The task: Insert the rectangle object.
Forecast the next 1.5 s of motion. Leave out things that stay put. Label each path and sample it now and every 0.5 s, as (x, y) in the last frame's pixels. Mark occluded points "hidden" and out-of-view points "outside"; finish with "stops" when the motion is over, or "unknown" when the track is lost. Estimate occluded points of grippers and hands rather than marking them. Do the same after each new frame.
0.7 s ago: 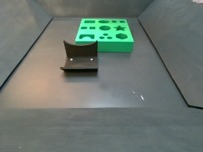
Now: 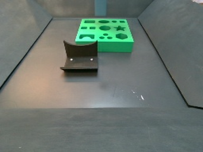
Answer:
blue rectangular block: (101, 7) (95, 9) (91, 11) (89, 12)

